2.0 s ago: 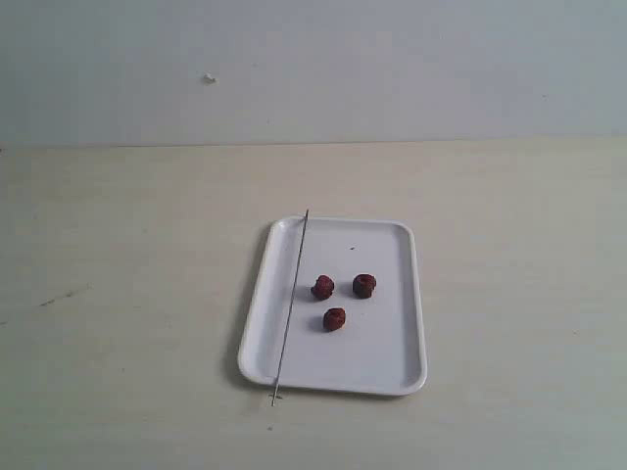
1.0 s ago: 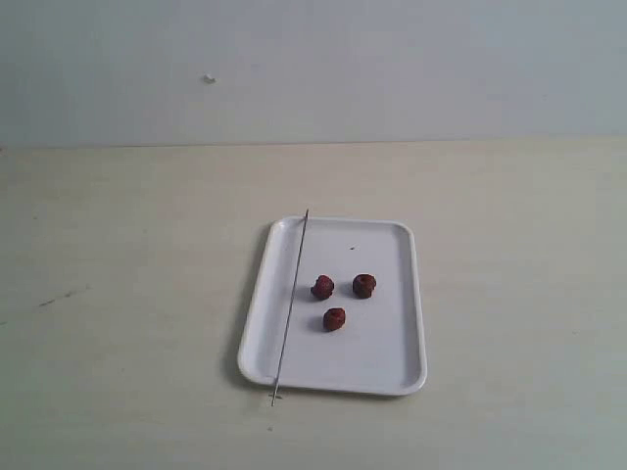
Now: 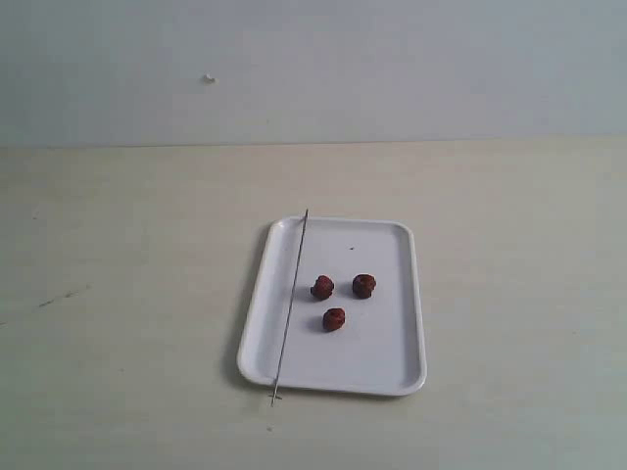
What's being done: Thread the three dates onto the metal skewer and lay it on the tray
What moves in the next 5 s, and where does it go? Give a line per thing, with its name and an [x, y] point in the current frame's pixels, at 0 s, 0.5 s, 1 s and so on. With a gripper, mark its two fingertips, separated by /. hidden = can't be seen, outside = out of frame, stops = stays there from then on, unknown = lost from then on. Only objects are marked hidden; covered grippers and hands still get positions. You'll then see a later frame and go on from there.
robot's left gripper: outside outside [83, 273]/[84, 273] [217, 274]/[241, 281] [246, 294]/[264, 298] [259, 289]/[294, 296] [263, 321]/[322, 337] [253, 324]/[309, 340] [271, 322]/[327, 339] [274, 320]/[330, 337] [271, 337]/[326, 355]

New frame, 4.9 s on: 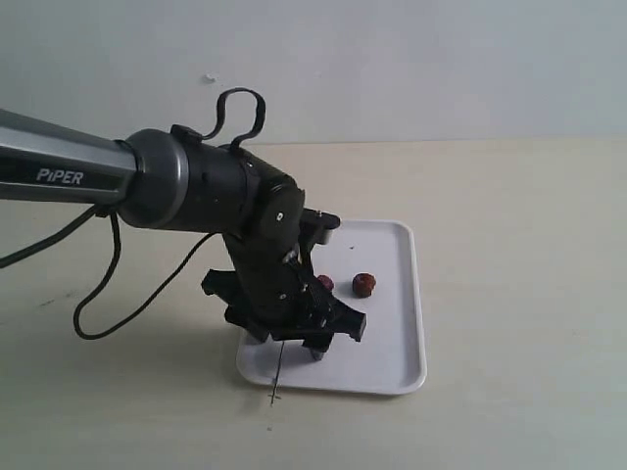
thin metal skewer: [290, 307] [278, 275] [265, 242] [210, 301] [186, 329] [159, 309] [164, 309] [163, 316] [156, 331] [140, 358] [147, 340]
white rectangular tray: [334, 305] [342, 305] [351, 305] stops
dark red date: [322, 287] [329, 288] [335, 289] stops
robot's left gripper: [271, 337]/[326, 355] [294, 346]/[298, 347] [252, 279]/[254, 280] [181, 338]/[183, 340] [157, 367]/[159, 369] [131, 346]/[133, 347] [138, 345]/[140, 346] [137, 354]/[139, 355] [132, 360]/[134, 361] [114, 394]/[116, 396] [120, 378]/[122, 379]
robot's right gripper: outside outside outside outside outside outside outside outside [427, 220]/[432, 216] [396, 254]/[410, 223] [371, 270]/[385, 241]

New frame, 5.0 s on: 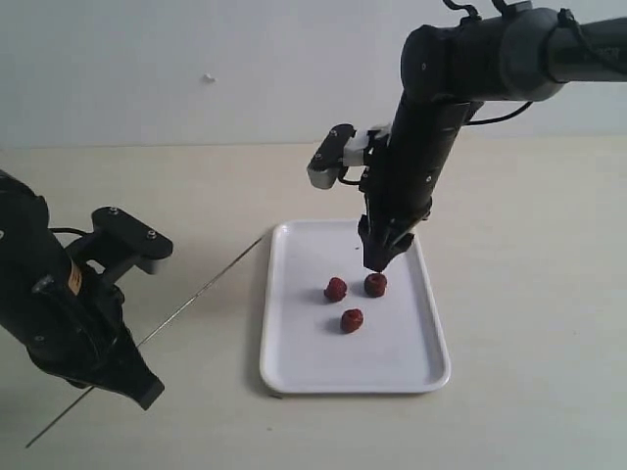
thin metal skewer: [147, 340] [147, 340] [147, 340] [147, 340] [147, 340] [155, 332] [172, 315] [185, 301] [199, 281] [213, 260] [217, 258]
robot's left gripper: [120, 378]/[122, 379] [120, 377]/[122, 379] [120, 377]/[122, 379] [120, 377]/[122, 379] [120, 377]/[122, 379] [123, 374]/[125, 376] [134, 361]/[136, 363] [148, 346]/[150, 348] [170, 326]/[172, 327] [175, 294]/[176, 295] [182, 293]/[184, 294]
robot's right gripper: [371, 270]/[385, 241] [372, 294]/[385, 266] [369, 304]/[382, 276] [369, 305]/[382, 277] [371, 301]/[381, 280] [372, 299]/[380, 282] [372, 274]/[382, 259] [354, 210]/[369, 207] [327, 169]/[340, 174] [316, 155]/[329, 163] [315, 154]/[328, 161]

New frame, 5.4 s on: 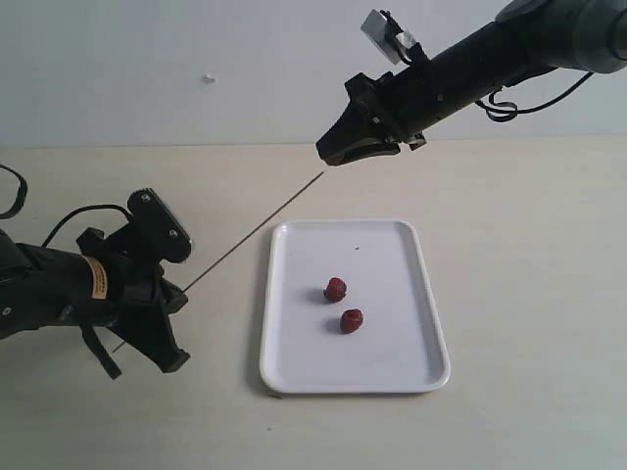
thin metal skewer: [218, 261] [221, 254] [221, 254] [222, 254] [218, 251] [215, 245] [213, 239] stops
robot's left gripper: [181, 300]/[182, 302] [183, 295]/[184, 297] [183, 295]/[184, 297] [182, 295]/[183, 297] [180, 294]/[181, 296] [171, 282]/[173, 284] [172, 282]/[173, 283] [172, 282]/[174, 284] [172, 282]/[174, 284] [169, 288]/[170, 290] [173, 283]/[174, 285]
robot's right gripper: [315, 154]/[328, 161] [319, 159]/[332, 165] [314, 152]/[327, 159] [329, 151]/[342, 158] [328, 143]/[340, 152] [326, 140]/[338, 149] [313, 141]/[325, 150] [308, 137]/[320, 147] [309, 140]/[322, 149] [292, 146]/[305, 155] [289, 150]/[302, 158]

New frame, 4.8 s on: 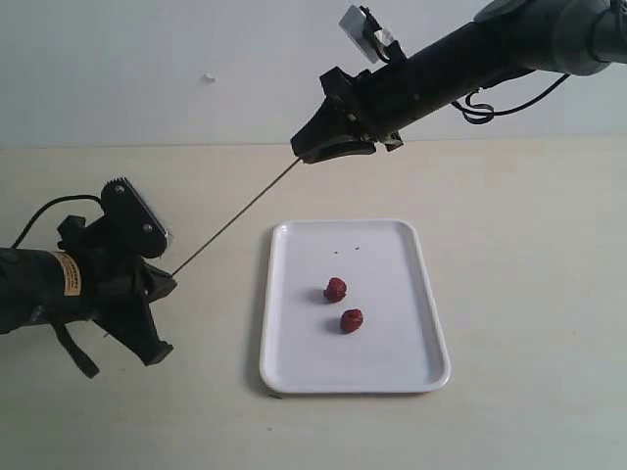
thin metal skewer: [212, 239] [218, 231] [227, 220] [237, 208] [242, 197] [239, 196] [226, 200] [187, 204] [150, 177] [139, 173] [136, 173]
dark red date: hidden hidden hidden hidden [296, 140] [293, 137] [278, 141] [236, 143] [187, 112] [176, 107] [172, 107]
robot's left gripper: [171, 286]/[172, 288] [177, 276]/[179, 278] [189, 259]/[190, 261] [199, 250]/[200, 251] [207, 240]/[208, 242] [206, 239]/[208, 241] [200, 245]/[202, 247] [157, 248]/[159, 249] [133, 220]/[135, 221] [121, 219]/[123, 220] [120, 219]/[122, 219]
robot's right gripper: [289, 150]/[302, 158] [289, 150]/[302, 158] [287, 148]/[300, 156] [287, 147]/[300, 155] [276, 141]/[307, 162] [295, 112]/[326, 136] [365, 102]/[396, 114] [353, 197]/[378, 175] [321, 259]/[350, 224] [304, 290]/[333, 257] [315, 314]/[341, 279]

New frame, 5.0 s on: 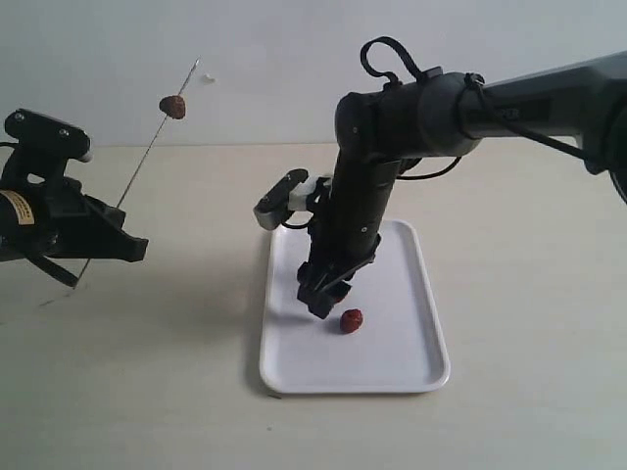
thin metal skewer: [136, 173] [136, 173] [136, 173] [136, 173] [136, 174] [136, 175] [183, 194] [242, 215] [282, 230] [290, 235] [297, 239]
dark red date: [172, 107] [172, 107] [172, 107] [172, 107] [172, 108] [172, 109] [223, 125] [286, 144] [326, 159] [332, 167] [337, 173]
robot's left gripper: [120, 219]/[122, 219] [120, 219]/[122, 219] [120, 219]/[122, 219] [120, 219]/[122, 219] [120, 219]/[122, 220] [120, 220]/[122, 220] [130, 251]/[132, 252] [201, 291]/[203, 292] [264, 298]/[266, 299] [274, 290]/[276, 291] [275, 287]/[277, 288]
robot's right gripper: [315, 314]/[341, 279] [316, 317]/[342, 282] [331, 306]/[347, 285] [330, 303]/[344, 285] [326, 299]/[341, 284] [322, 292]/[338, 281] [335, 209]/[356, 209] [356, 121]/[372, 131] [346, 104]/[361, 116] stops

